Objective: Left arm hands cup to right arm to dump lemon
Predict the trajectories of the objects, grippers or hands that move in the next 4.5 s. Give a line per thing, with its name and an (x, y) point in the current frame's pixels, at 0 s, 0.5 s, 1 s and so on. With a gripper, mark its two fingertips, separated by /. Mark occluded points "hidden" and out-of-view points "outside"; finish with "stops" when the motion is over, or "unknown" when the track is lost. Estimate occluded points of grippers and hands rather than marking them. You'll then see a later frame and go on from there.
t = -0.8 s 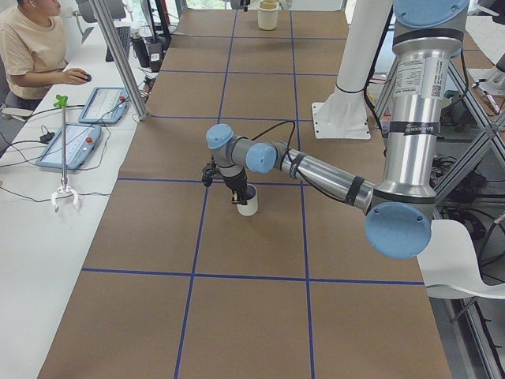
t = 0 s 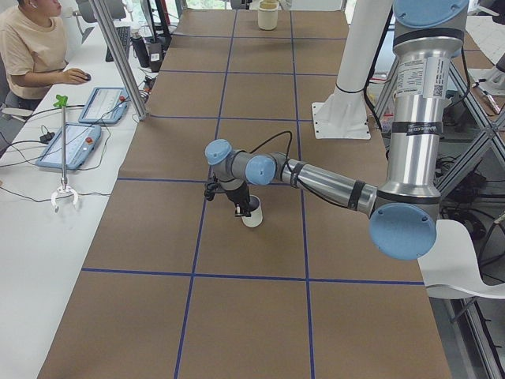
robot's left gripper: (249, 216)/(249, 215) (245, 219)/(246, 211) (232, 218)/(236, 197) (222, 230)/(228, 206) (228, 248)/(233, 222) (231, 255)/(235, 228) (227, 250)/(232, 223) (223, 245)/(228, 219) stops

